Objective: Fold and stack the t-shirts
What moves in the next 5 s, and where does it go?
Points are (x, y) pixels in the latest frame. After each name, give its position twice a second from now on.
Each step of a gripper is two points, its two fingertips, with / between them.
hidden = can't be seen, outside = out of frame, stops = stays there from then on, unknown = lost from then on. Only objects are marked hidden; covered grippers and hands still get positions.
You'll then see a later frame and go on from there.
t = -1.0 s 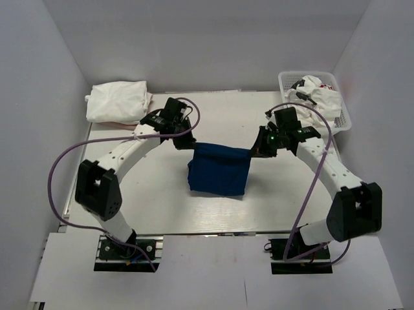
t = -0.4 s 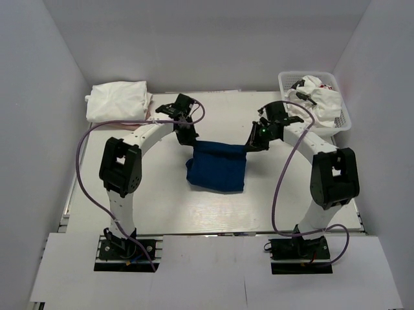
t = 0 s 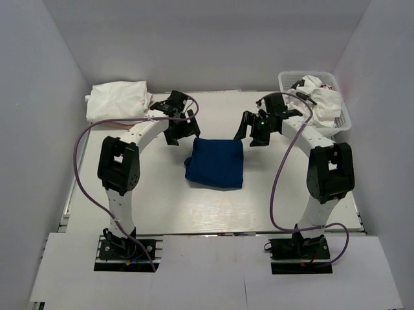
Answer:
dark blue t-shirt: (215, 163) (215, 163) (210, 168) (210, 169) (210, 169) (209, 169) (209, 169) (209, 169) (213, 169) (208, 148) (174, 122)
robot's left gripper: (179, 144)/(198, 137) (197, 151)/(214, 144) (197, 182)/(213, 175) (194, 175)/(212, 169) (195, 162)/(211, 155) (189, 169)/(207, 161) (181, 153)/(200, 145) (176, 174)/(195, 169) (196, 170)/(196, 170) (195, 143)/(195, 143) (164, 114)/(165, 114)
robot's right gripper: (234, 140)/(249, 145) (234, 141)/(249, 146) (228, 156)/(241, 162) (224, 157)/(236, 161) (219, 170)/(230, 174) (221, 179)/(233, 184) (226, 161)/(240, 162) (241, 168)/(258, 169) (247, 172)/(265, 172) (252, 171)/(271, 172) (257, 166)/(277, 167)

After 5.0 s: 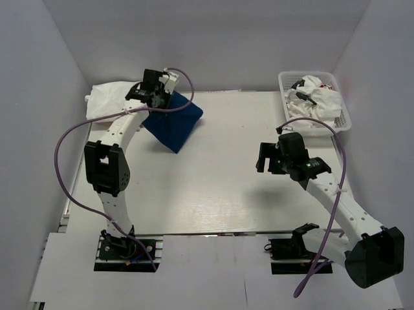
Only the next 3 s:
dark blue t-shirt: (173, 121) (148, 99) (139, 92) (128, 96) (124, 98) stops
robot's left gripper: (162, 110)/(163, 111) (137, 89)/(137, 89) (124, 83)/(125, 83) (111, 88)/(111, 88) (93, 88)/(113, 90) (89, 90)/(108, 87) (145, 130)/(163, 125)
robot's right gripper: (257, 165)/(277, 166) (256, 160)/(277, 162) (255, 159)/(275, 162) (252, 154)/(271, 157) (251, 153)/(270, 157) (250, 153)/(269, 156) (256, 159)/(275, 162)

